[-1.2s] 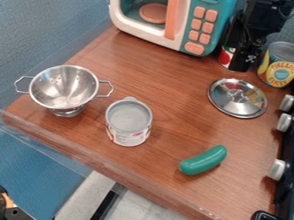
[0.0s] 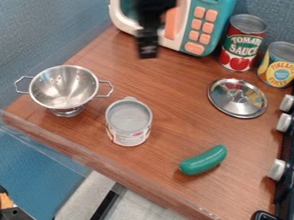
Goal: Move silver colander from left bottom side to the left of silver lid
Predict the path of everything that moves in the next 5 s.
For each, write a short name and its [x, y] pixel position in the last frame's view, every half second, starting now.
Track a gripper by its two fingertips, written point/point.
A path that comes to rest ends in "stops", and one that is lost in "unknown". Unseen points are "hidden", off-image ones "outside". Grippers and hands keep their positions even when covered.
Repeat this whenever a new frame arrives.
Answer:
silver colander: [64, 90] [64, 90] [64, 90] [64, 90] [64, 90] [68, 87] [81, 74] [113, 58] [152, 48] [168, 57] [177, 63]
black robot gripper: [148, 57]/[152, 35] [86, 74]/[94, 51] [63, 94]/[74, 70] [52, 114]/[65, 87] [62, 125]/[73, 95] [68, 109]/[72, 97] [80, 89]/[82, 83] [111, 72]/[113, 66] [149, 61]/[151, 55] [165, 71]/[167, 65] [175, 80]/[178, 67]

